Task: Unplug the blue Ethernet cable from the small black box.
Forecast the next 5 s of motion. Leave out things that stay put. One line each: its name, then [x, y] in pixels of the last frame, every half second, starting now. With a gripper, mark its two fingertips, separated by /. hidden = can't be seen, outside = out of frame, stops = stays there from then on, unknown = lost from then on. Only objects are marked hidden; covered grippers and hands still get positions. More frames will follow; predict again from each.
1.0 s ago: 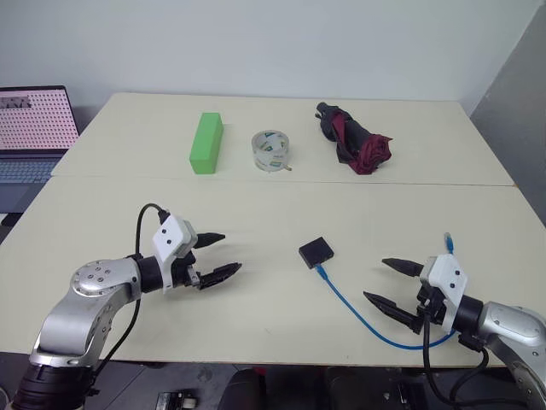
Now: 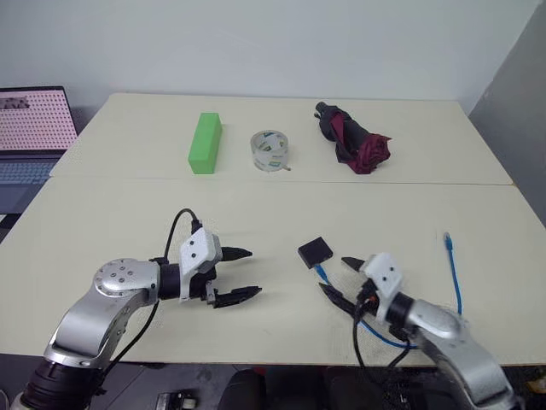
small black box: [316, 252] [315, 251] [316, 247] [291, 239] [287, 245] [287, 251] [287, 258] [288, 261] [287, 261] [286, 264] [283, 266]
blue Ethernet cable: [404, 306] [408, 305] [415, 297] [414, 272] [412, 272] [410, 274] [407, 278] [409, 278] [409, 279] [410, 281] [415, 288]
left gripper: [253, 254]/[262, 289] [255, 250]/[265, 283] [258, 248]/[269, 277] [282, 232]/[288, 253] [290, 237]/[292, 250] [291, 245]/[291, 255] [290, 254]/[290, 262] [291, 257]/[291, 265] [291, 256]/[291, 265] [290, 259]/[289, 269] [288, 262]/[287, 272]
right gripper: [341, 258]/[319, 284] [333, 263]/[322, 276] [329, 260]/[327, 265] [313, 242]/[313, 249] [310, 244]/[310, 251] [315, 245]/[315, 259] [323, 246]/[321, 268] [306, 254]/[303, 273] [304, 262]/[301, 278] [306, 268]/[304, 274] [320, 270]/[319, 275]

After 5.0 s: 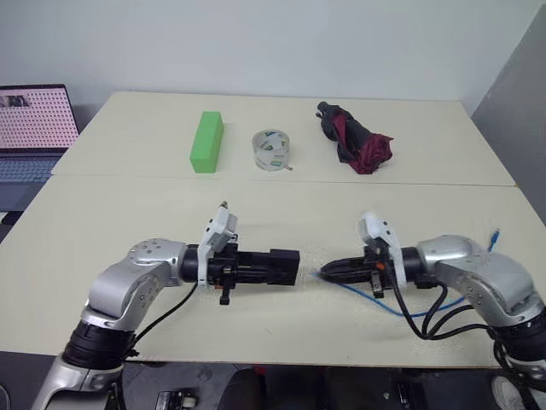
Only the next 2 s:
small black box: [283, 266] [271, 258] [257, 229] [234, 221] [212, 213]
blue Ethernet cable: [415, 288] [442, 278] [452, 278] [456, 277] [460, 276]
left gripper: [288, 262]/[287, 272] [276, 254]/[276, 262] [261, 225]/[264, 233] [226, 228]/[239, 239] [191, 231]/[214, 245]
right gripper: [320, 270]/[319, 275] [362, 231]/[360, 234] [384, 208]/[369, 230] [374, 215]/[359, 241] [365, 223]/[349, 252]

